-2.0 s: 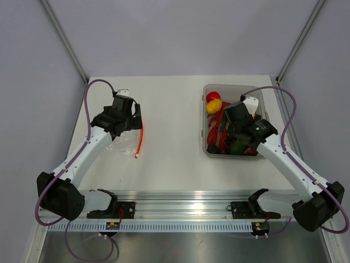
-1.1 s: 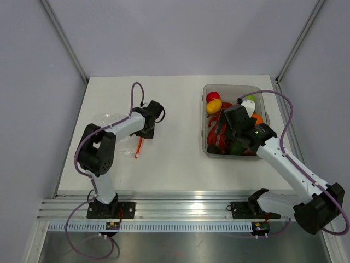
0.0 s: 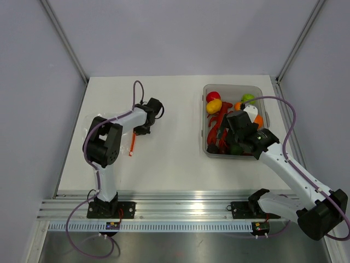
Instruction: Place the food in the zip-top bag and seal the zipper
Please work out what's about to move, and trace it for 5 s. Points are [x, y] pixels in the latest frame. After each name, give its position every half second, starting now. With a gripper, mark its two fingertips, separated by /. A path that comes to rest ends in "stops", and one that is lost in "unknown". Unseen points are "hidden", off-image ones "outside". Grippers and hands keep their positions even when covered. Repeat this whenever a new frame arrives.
clear zip-top bag with orange zipper: [110, 133] [110, 132] [101, 132] [104, 131] [120, 132] [143, 134] [146, 134] [146, 135] [146, 135] [150, 135] [155, 131]
robot's left gripper: [137, 134]/[137, 134] [125, 127]/[140, 129] [123, 130]/[129, 130] [127, 130]/[127, 130] [145, 128]/[145, 128] [166, 130]/[166, 130] [167, 129]/[167, 129] [166, 129]/[166, 129] [166, 129]/[166, 129] [164, 130]/[164, 130] [155, 124]/[155, 124]
robot's right gripper: [220, 133]/[239, 139] [219, 134]/[237, 140] [218, 136]/[237, 142] [218, 135]/[237, 141] [215, 135]/[233, 141] [182, 129]/[198, 133] [171, 131]/[184, 135] [167, 131]/[176, 134] [169, 126]/[178, 130] [171, 135]/[171, 135] [177, 129]/[177, 129]

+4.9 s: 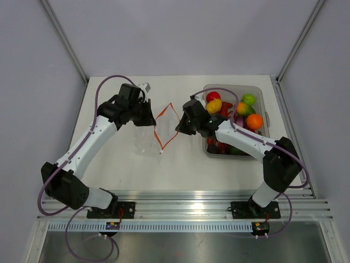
clear zip-top bag with orange zipper: [155, 131] [155, 132] [155, 133] [156, 134] [156, 135] [164, 135] [168, 133] [172, 128] [174, 126] stops
green avocado: [237, 147] [237, 147] [237, 147] [237, 147] [237, 147] [237, 147] [237, 147] [237, 147] [237, 147] [237, 147] [221, 141]
robot's left gripper: [156, 124]/[156, 124] [157, 127]/[163, 127] [157, 126]/[166, 126] [161, 128]/[170, 128] [164, 131]/[164, 131] [165, 129]/[165, 129] [168, 127]/[168, 127] [174, 122]/[174, 122] [177, 121]/[177, 121] [179, 123]/[179, 123] [180, 124]/[180, 124]
robot's right gripper: [177, 129]/[177, 129] [172, 127]/[172, 127] [174, 130]/[174, 130] [174, 130]/[174, 130] [176, 130]/[176, 130] [191, 131]/[191, 131] [195, 132]/[197, 133] [197, 121]/[212, 126] [230, 137]/[248, 146] [228, 142]/[244, 150] [231, 132]/[241, 137]

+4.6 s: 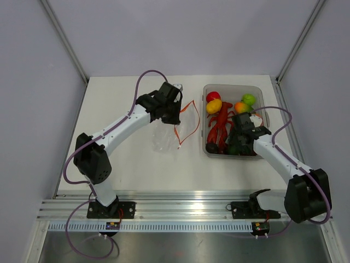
green avocado: [236, 148] [216, 138] [197, 129] [181, 132] [172, 134] [167, 136] stops
robot's right gripper: [230, 143]/[242, 149] [229, 127]/[239, 132] [191, 114]/[202, 117] [192, 112]/[208, 116] [216, 128]/[227, 132] [213, 142]/[223, 145] [227, 136]/[237, 140] [232, 142]/[232, 142] [234, 126]/[234, 126] [221, 126]/[234, 131] [219, 134]/[235, 140]

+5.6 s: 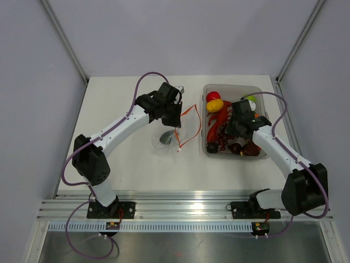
bunch of dark red grapes: [224, 135] [211, 120] [191, 123] [187, 132] [181, 137] [178, 138] [177, 139] [177, 139] [177, 139] [176, 138] [174, 138]
dark round fruit: [212, 147] [212, 146] [212, 145] [212, 145] [212, 145] [212, 145] [213, 144] [215, 135] [205, 130] [188, 136] [187, 135]
robot's right gripper: [228, 132]/[228, 132] [220, 107]/[220, 107] [191, 118]/[191, 118] [190, 126]/[190, 127] [194, 119]/[201, 121] [215, 137]/[227, 142] [208, 142]/[217, 147] [215, 134]/[224, 138] [200, 122]/[209, 125] [198, 116]/[212, 121] [215, 109]/[229, 117]

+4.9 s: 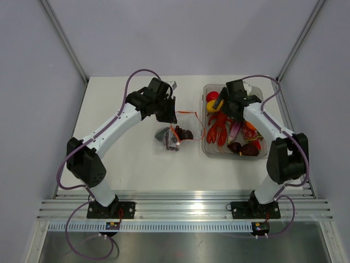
clear zip-top bag with orange zipper: [178, 130] [178, 130] [178, 130] [177, 131] [177, 131] [177, 131] [178, 130] [177, 130] [173, 122] [158, 125] [161, 125]
green avocado: [163, 133] [163, 133] [163, 133] [163, 133] [163, 133] [162, 133] [162, 133] [162, 134] [169, 132] [142, 130] [146, 130]
bunch of dark red grapes: [174, 138] [174, 138] [173, 138] [173, 138] [173, 138] [172, 139] [172, 139] [172, 139] [172, 135] [153, 135] [157, 135]
dark round fruit: [187, 135] [187, 135] [186, 136] [185, 136] [185, 136] [185, 136] [185, 135] [185, 136] [174, 128] [150, 130] [153, 130]
yellow lemon: [214, 106] [214, 107] [216, 107] [209, 113] [186, 124] [181, 126] [176, 121] [175, 121] [173, 115] [154, 117] [157, 118]
robot's left gripper: [177, 122]/[177, 122] [176, 122]/[176, 122] [176, 124]/[176, 124] [176, 125]/[176, 125] [175, 125]/[175, 125] [174, 124]/[174, 124] [175, 122]/[175, 122] [175, 120]/[175, 120] [165, 110]/[165, 110] [156, 113]/[156, 113] [158, 113]/[158, 113]
robot's right gripper: [216, 108]/[231, 116] [211, 100]/[224, 110] [211, 104]/[219, 110] [217, 102]/[226, 108] [182, 124]/[194, 126] [189, 117]/[205, 120] [204, 115]/[218, 119] [199, 130]/[205, 132] [186, 117]/[186, 117] [191, 117]/[204, 119] [214, 96]/[228, 102]

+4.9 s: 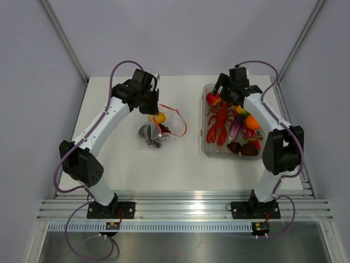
red apple: [213, 99] [213, 99] [213, 99] [214, 100] [210, 99] [203, 97] [175, 119] [174, 129] stops
robot's left gripper: [158, 113]/[158, 113] [159, 114]/[159, 114] [159, 115]/[159, 115] [159, 115]/[159, 115] [160, 115]/[160, 115] [162, 115]/[162, 115] [163, 115]/[163, 115] stops
robot's right gripper: [213, 94]/[228, 100] [212, 95]/[225, 102] [209, 94]/[222, 101] [211, 97]/[220, 101] [216, 95]/[225, 99] [204, 94]/[216, 97] [172, 116]/[185, 116] [187, 109]/[204, 110] [238, 112]/[253, 120] [236, 127]/[245, 130] [233, 133]/[241, 136]

